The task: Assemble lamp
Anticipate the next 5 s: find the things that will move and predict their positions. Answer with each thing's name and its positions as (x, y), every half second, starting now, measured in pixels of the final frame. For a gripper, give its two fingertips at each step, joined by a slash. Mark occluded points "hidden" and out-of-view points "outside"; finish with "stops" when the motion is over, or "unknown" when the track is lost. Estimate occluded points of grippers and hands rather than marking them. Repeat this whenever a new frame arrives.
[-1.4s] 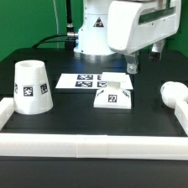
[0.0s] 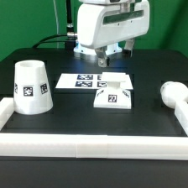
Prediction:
white lamp base: (113, 93) (113, 93) (113, 93) (113, 93) (113, 93) (113, 93) (113, 93) (125, 98) (149, 113) (164, 123) (167, 126)
gripper: (106, 65)/(125, 59) (101, 66)/(129, 62) (99, 66)/(131, 65) (98, 72)/(129, 71) (98, 83)/(128, 82) (101, 83)/(124, 83) (101, 83)/(124, 83) (112, 87)/(136, 86) (135, 102)/(162, 100) (151, 114)/(181, 111) (153, 118)/(184, 116)

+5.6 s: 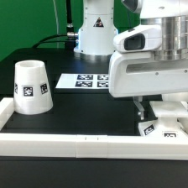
white lamp bulb: (174, 95) (174, 95) (174, 95) (174, 95) (174, 95) (174, 95) (174, 95) (174, 95) (174, 95) (173, 91) (165, 63)
gripper: (149, 118)/outside (141, 90)/(177, 88) (152, 77)/(186, 74) (155, 78)/(186, 76) (158, 79)/outside (161, 82)/outside (159, 87)/outside (160, 95)/outside (160, 101)/outside (161, 101)/(186, 99) (149, 66)/(177, 61)

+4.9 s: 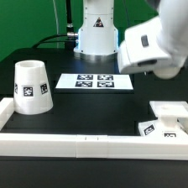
white lamp bulb: (165, 65) (164, 53) (160, 53) (157, 56) (169, 62) (178, 62) (176, 66) (175, 71) (174, 78) (173, 79) (173, 80)
gripper: (152, 74)/(178, 70) (149, 61)/(178, 57) (145, 63)/(175, 57) (140, 58)/(173, 53) (164, 59)/outside (165, 61)/outside (165, 65)/outside (162, 70)/outside (160, 79)/outside (158, 81)/outside (156, 81)/outside

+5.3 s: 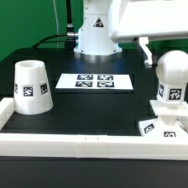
gripper: (156, 69)/outside (158, 69)/outside (156, 73)/outside (156, 79)/outside (159, 79)/outside (156, 77)/outside (159, 75)/outside (166, 74)/outside (158, 73)/outside (153, 75)/outside (156, 76)/outside

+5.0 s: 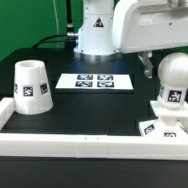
white lamp base: (167, 126) (167, 126) (167, 126) (167, 126) (167, 126) (163, 125) (164, 124) (166, 124) (167, 124) stops
white lamp bulb: (174, 83) (174, 83) (174, 83) (174, 83) (172, 82) (168, 83) (169, 83) (171, 83) stops
gripper: (156, 76)/outside (163, 79)/outside (177, 81)/(183, 71) (181, 83)/(174, 71) (179, 82)/(173, 72) (165, 82)/(175, 73) (159, 81)/(181, 74) (155, 80)/outside (154, 77)/outside (156, 76)/outside (160, 75)/outside

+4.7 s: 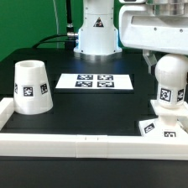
gripper: (159, 75)/outside (159, 75)/outside (156, 74)/outside (159, 76)/outside (163, 82)/(186, 73) (170, 88)/(173, 74) (177, 89)/(163, 75) (174, 88)/(164, 76) (165, 87)/(171, 77) (159, 85)/(179, 78) (156, 83)/(186, 80)

